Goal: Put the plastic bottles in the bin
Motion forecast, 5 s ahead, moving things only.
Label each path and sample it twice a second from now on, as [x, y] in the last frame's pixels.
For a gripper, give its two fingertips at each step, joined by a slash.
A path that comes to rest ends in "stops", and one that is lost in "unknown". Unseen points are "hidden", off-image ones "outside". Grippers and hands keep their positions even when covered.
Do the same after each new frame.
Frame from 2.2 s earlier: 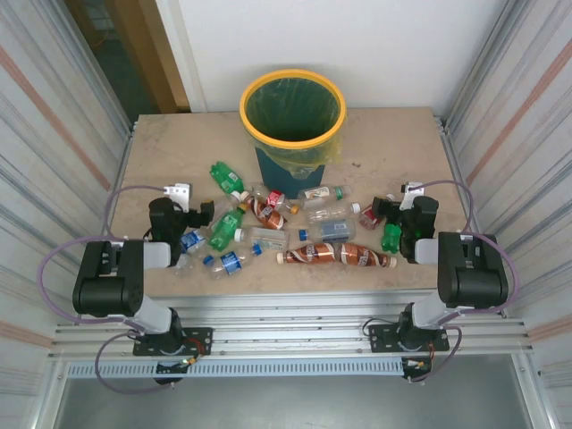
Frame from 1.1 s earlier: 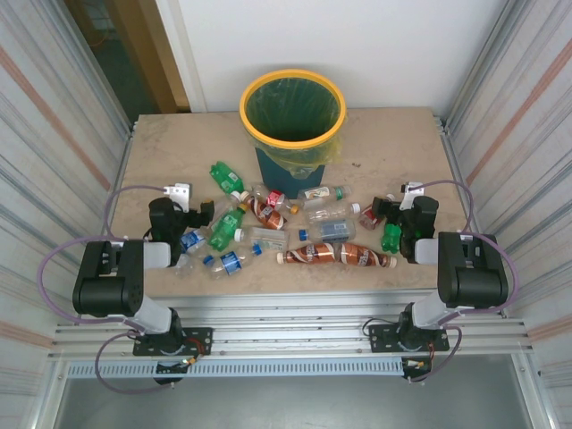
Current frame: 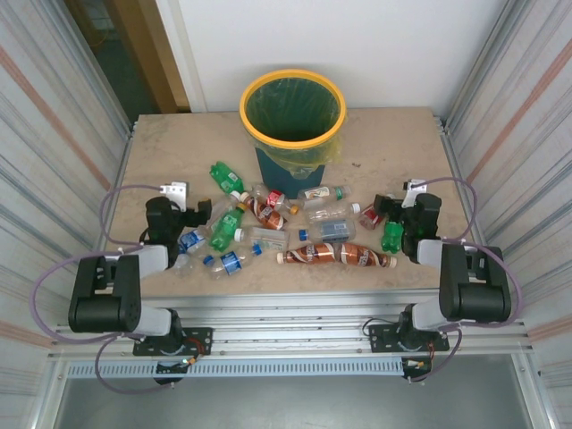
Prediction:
clear bottle with blue label: [174, 252] [174, 252] [174, 252] [174, 252] [174, 252] [171, 253] [163, 248] [169, 197] [211, 147] [262, 100] [293, 91]
robot's left gripper: [175, 196]/[205, 199] [149, 190]/[182, 183] [141, 238]/[169, 218] [156, 265]/[183, 246] [159, 268]/[181, 249] [160, 272]/[179, 255] [161, 265]/[174, 252] [163, 220]/[179, 210] [207, 140]/[225, 137] [260, 93]/[277, 96] [285, 104]/[300, 107]
robot's right gripper: [381, 195]/[410, 196] [393, 189]/[423, 193] [402, 179]/[433, 187] [390, 187]/[422, 194] [385, 189]/[418, 195] [382, 190]/[416, 195] [383, 190]/[416, 195] [390, 191]/[423, 202] [404, 196]/[437, 212] [407, 202]/[439, 220] [416, 211]/[445, 232]

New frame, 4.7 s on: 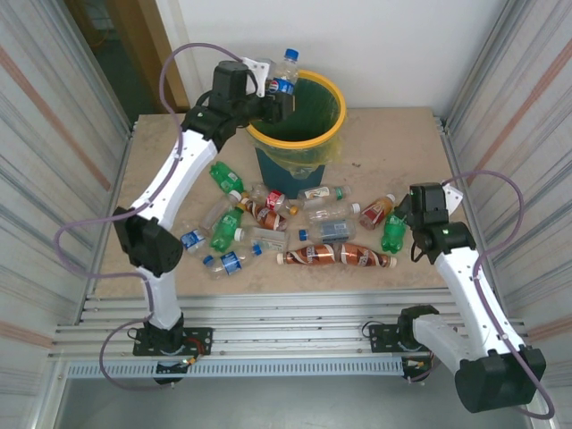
clear bottle with blue label: [282, 81] [299, 97] hidden hidden hidden hidden hidden hidden hidden hidden hidden
green bottle with yellow cap: [394, 230] [394, 230] [394, 230] [394, 230] [394, 230] [394, 230] [395, 230] [404, 224] [416, 195] [405, 141] [372, 107]
robot's left gripper: [273, 97]/[290, 100] [287, 112]/[302, 116] [282, 110]/[308, 117] [274, 91]/[302, 100] [236, 98]/[270, 110] [182, 166]/[218, 167] [139, 196]/[173, 182] [135, 205]/[166, 188] [140, 207]/[170, 190] [145, 209]/[174, 191] [149, 210]/[178, 193]
robot's right gripper: [411, 206]/[442, 225] [414, 216]/[442, 238] [405, 231]/[431, 253] [394, 229]/[420, 250] [386, 230]/[410, 246] [383, 226]/[405, 238] [383, 230]/[402, 239] [393, 230]/[409, 238] [411, 196]/[427, 205] [394, 136]/[412, 143] [359, 110]/[376, 114]

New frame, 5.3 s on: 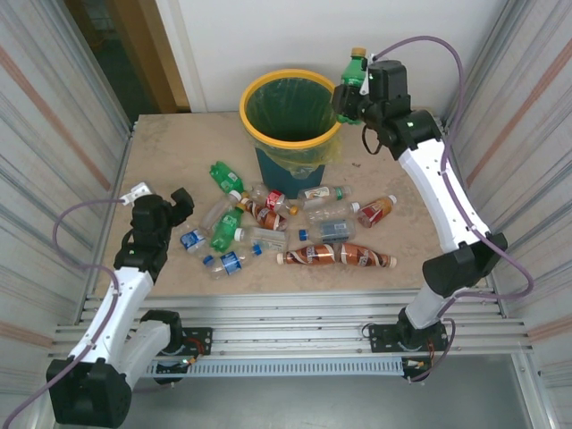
green bottle with yellow cap: [352, 87] [316, 76] [299, 86] [291, 97] [290, 98] hidden hidden hidden hidden hidden hidden
robot's left gripper: [152, 211]/[180, 194] [154, 211]/[182, 194] [154, 211]/[182, 194] [155, 212]/[182, 194] [157, 212]/[184, 194] [162, 211]/[188, 195] [164, 219]/[190, 202] [169, 240]/[195, 223] [174, 247]/[198, 231] [177, 250]/[200, 235] [178, 251]/[201, 236]
robot's right gripper: [341, 94]/[359, 97] [305, 82]/[323, 82] [290, 96]/[307, 94] [286, 110]/[302, 108] [282, 106]/[306, 102] [284, 97]/[315, 92] [324, 111]/[361, 107] [363, 172]/[398, 176] [368, 186]/[403, 193] stops

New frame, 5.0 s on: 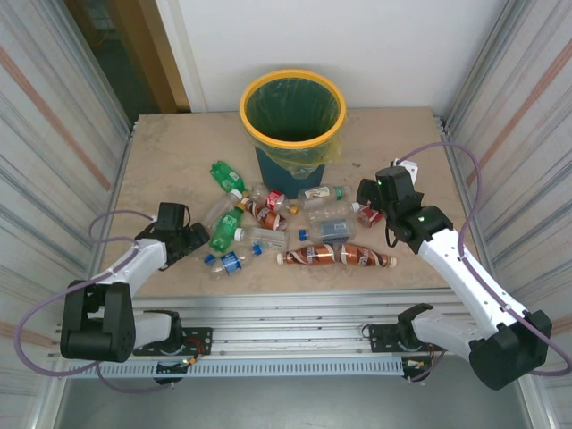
clear bottle with blue label: [195, 241] [190, 244] [185, 244] [180, 233] [174, 208] [183, 171] [218, 120] [257, 98] [290, 94] [303, 129] [294, 142]
robot's left gripper: [178, 251]/[201, 236] [181, 250]/[199, 237] [178, 248]/[192, 238] [171, 238]/[185, 228] [163, 208]/[177, 198] [170, 174]/[183, 164] [215, 118]/[228, 111] [252, 78]/[265, 73] [288, 88]/[301, 88] [288, 98]/[308, 99] [284, 92]/[309, 96]
robot's right gripper: [370, 186]/[404, 194] [370, 185]/[404, 194] [369, 186]/[404, 194] [368, 185]/[402, 193] [369, 184]/[402, 193] [370, 184]/[403, 194] [374, 187]/[406, 199] [377, 189]/[409, 203] [380, 195]/[411, 210] [386, 205]/[414, 223] [380, 203]/[408, 221]

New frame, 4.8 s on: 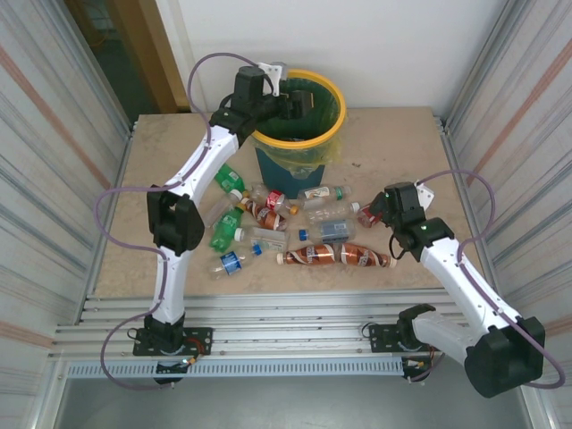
bottle with red and orange label: [376, 211] [376, 211] [376, 211] [376, 211] [377, 211] [378, 211] [381, 211] [384, 211] [393, 202] [395, 162] [373, 122]
robot's left gripper: [286, 97]/[309, 99] [268, 66]/[297, 74] [216, 110]/[251, 117] [166, 175]/[199, 168] [154, 204]/[183, 189] [158, 206]/[186, 191] [157, 208]/[185, 192] [158, 209]/[186, 193] [159, 209]/[187, 194] [163, 210]/[190, 194] [165, 211]/[191, 195]
robot's right gripper: [382, 203]/[411, 221] [377, 203]/[404, 221] [370, 206]/[396, 224] [365, 203]/[390, 220] [364, 202]/[388, 219] [368, 206]/[388, 221] [370, 211]/[385, 222] [371, 208]/[384, 218] [383, 200]/[396, 210] [392, 168]/[406, 178] [364, 119]/[381, 125]

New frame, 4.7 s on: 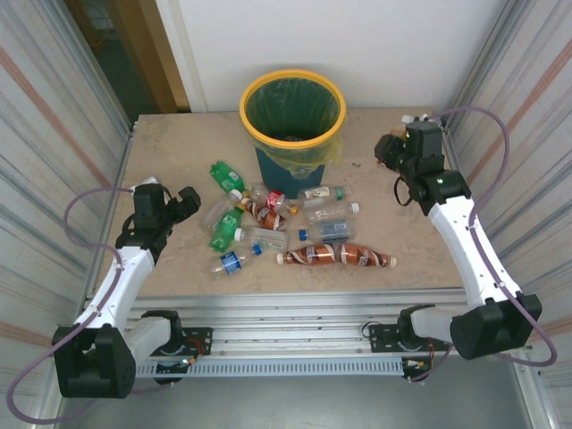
bottle with red and orange label: [394, 143] [359, 108] [325, 85] [301, 89] [291, 126] [292, 143] hidden hidden hidden hidden hidden
robot's left gripper: [164, 210]/[191, 195] [166, 211]/[192, 195] [167, 211]/[193, 195] [167, 211]/[193, 195] [168, 212]/[194, 196] [168, 212]/[194, 196] [168, 212]/[194, 196] [176, 210]/[203, 198] [197, 204]/[224, 204] [202, 208]/[226, 211] [204, 208]/[224, 211]
robot's right gripper: [386, 144]/[401, 152] [348, 105]/[365, 109] [314, 85]/[331, 87] [291, 95]/[307, 94] [284, 109]/[308, 106] [282, 108]/[312, 104] [303, 88]/[339, 83] [352, 133]/[389, 135] [389, 179]/[424, 191] [396, 191]/[430, 206] [395, 193]/[428, 208]

